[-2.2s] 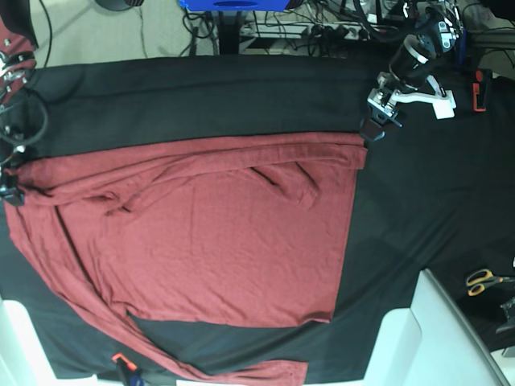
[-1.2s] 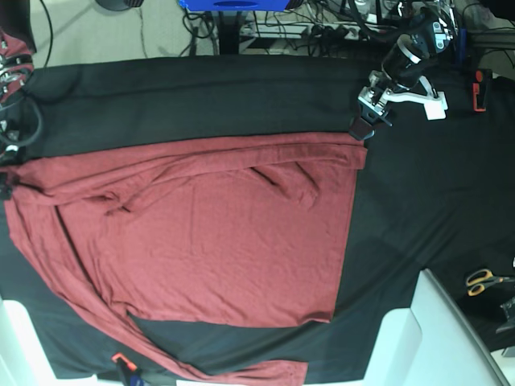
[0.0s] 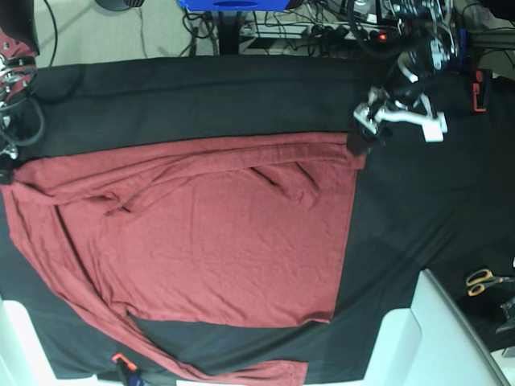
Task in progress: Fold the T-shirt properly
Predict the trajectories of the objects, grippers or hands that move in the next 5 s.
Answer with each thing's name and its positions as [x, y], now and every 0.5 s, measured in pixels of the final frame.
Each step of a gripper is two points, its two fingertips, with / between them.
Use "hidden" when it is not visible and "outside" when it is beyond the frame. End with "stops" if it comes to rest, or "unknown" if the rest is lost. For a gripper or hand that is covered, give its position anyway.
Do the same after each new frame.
red long-sleeved T-shirt: [192, 236] [192, 236] [192, 236] [192, 236] [192, 236] [192, 225] [192, 215] [190, 190] [188, 179] [188, 172] [187, 169]
robot's left gripper: [381, 127]/[358, 153] [367, 133]/[357, 163] [355, 150]/[343, 179] [334, 155]/[332, 160] [337, 157]/[337, 158] [349, 140]/[349, 140] [350, 130]/[349, 131] [360, 98]/[359, 99] [361, 92]/[360, 92] [373, 85]/[372, 86] [368, 77]/[367, 78]
robot's right gripper: [3, 181]/[3, 180] [3, 181]/[4, 180] [3, 181]/[4, 180] [3, 181]/[4, 180] [4, 181]/[5, 180] outside outside outside outside outside outside

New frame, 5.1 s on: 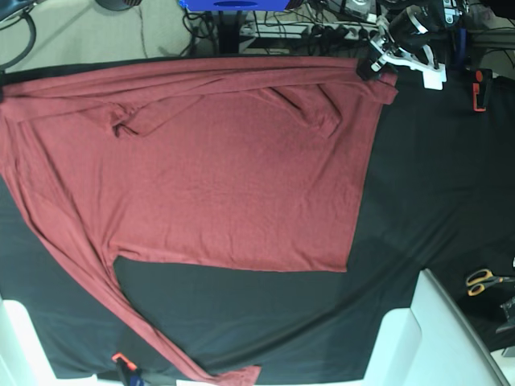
robot's left gripper: [368, 77]/[367, 78] [403, 65]/[388, 86] [447, 68]/[442, 79] [360, 85]/[360, 85] [243, 72]/[243, 72] [236, 69]/[236, 69] [230, 60]/[230, 60] [265, 81]/[265, 81] [251, 73]/[251, 73] [239, 68]/[239, 68] [233, 66]/[233, 66]
robot's right gripper: outside outside [3, 148]/outside [89, 121]/[89, 121] [36, 137]/[36, 136] [38, 133]/[38, 133] [42, 126]/[42, 126] [41, 128]/[41, 128] [42, 127]/[42, 127] [44, 121]/[44, 121] [44, 121]/[44, 121]

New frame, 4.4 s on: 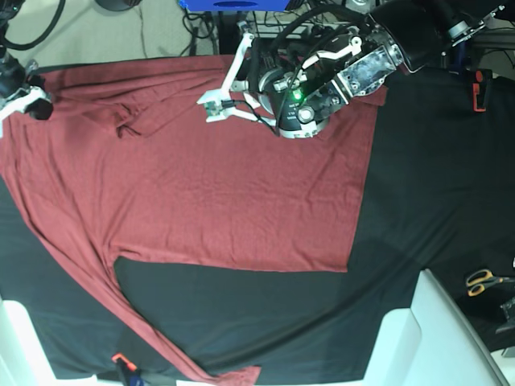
robot's left gripper: [243, 70]/[242, 69] [229, 60]/[229, 60] [238, 72]/[238, 72] [235, 64]/[234, 64] [238, 63]/[238, 63] [242, 83]/[242, 83] [250, 119]/[250, 119] [249, 127]/[249, 127] [302, 85]/[302, 84] [337, 71]/[337, 71] [339, 74]/[338, 74]
robot's right gripper: [44, 121]/[44, 121] [44, 121]/[44, 121] [44, 121]/[44, 121] [44, 121]/[44, 121] [44, 121]/[44, 121] [44, 122]/[44, 122] [44, 126]/[44, 126] [44, 129]/[43, 129] stops

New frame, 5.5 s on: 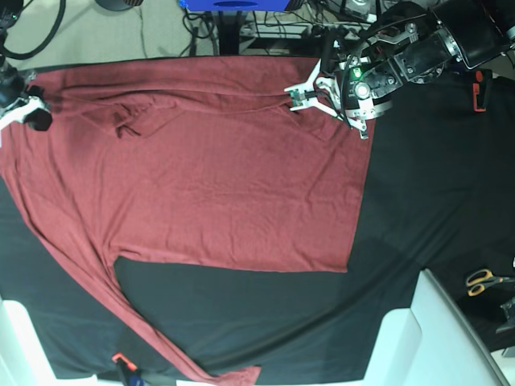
robot's left gripper: [339, 81]/[339, 81] [334, 80]/[334, 80] [343, 101]/[343, 101] [354, 145]/[354, 144] [408, 175]/[408, 175] [432, 218]/[399, 218] [429, 212]/[397, 213] [419, 219]/[387, 220] [375, 250]/[343, 254] [365, 258]/[333, 263] [346, 248]/[315, 253]
robot's right gripper: [43, 132]/[43, 132] [43, 132]/[43, 132] [43, 132]/[43, 132] [39, 143]/[38, 143] [27, 232]/[27, 232] [34, 239]/[9, 221] [34, 224]/[10, 208] [22, 216]/[21, 215] [21, 216]/[20, 216] [20, 220]/[20, 220] [19, 220]/[19, 220]

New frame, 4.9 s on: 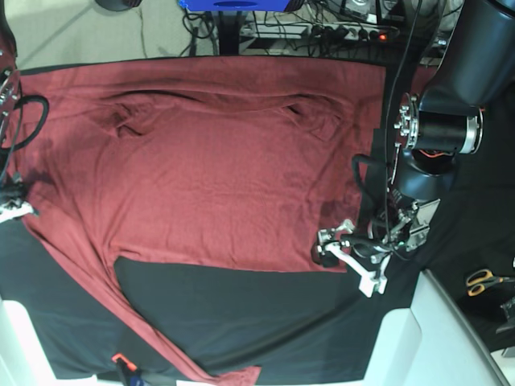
robot's left gripper: [347, 249]/[315, 254] [328, 238]/[324, 239] [332, 229]/[332, 229] [343, 218]/[342, 218] [341, 218]/[340, 218] [340, 214]/[339, 214] [349, 215]/[329, 215] [388, 220]/[356, 226] [376, 232]/[346, 242] [362, 241]/[332, 252] [348, 245]/[343, 247]

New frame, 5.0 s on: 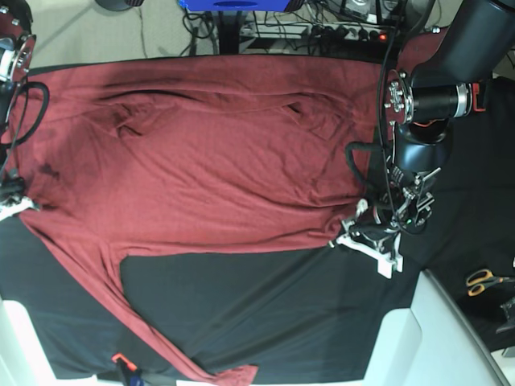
red long-sleeved T-shirt: [185, 162] [185, 162] [185, 162] [186, 162] [185, 162] [185, 164] [183, 166] [180, 161] [177, 156] [174, 150] [173, 147]
robot's left gripper: [348, 245]/[343, 247] [346, 249]/[345, 250] [348, 252]/[347, 253] [355, 245]/[354, 246] [355, 245]/[354, 245] [342, 262]/[340, 262] [339, 272]/[338, 272] [361, 276]/[359, 276] [353, 243]/[352, 243] [344, 199]/[343, 199] [348, 192]/[346, 192]
robot's right gripper: [16, 217]/[16, 217] [16, 218]/[15, 218] [29, 241]/[3, 226] [36, 227]/[12, 209] [23, 215]/[22, 214] [16, 227]/[15, 226] [5, 242]/[4, 242] [7, 232]/[6, 232] [7, 222]/[6, 222] outside outside

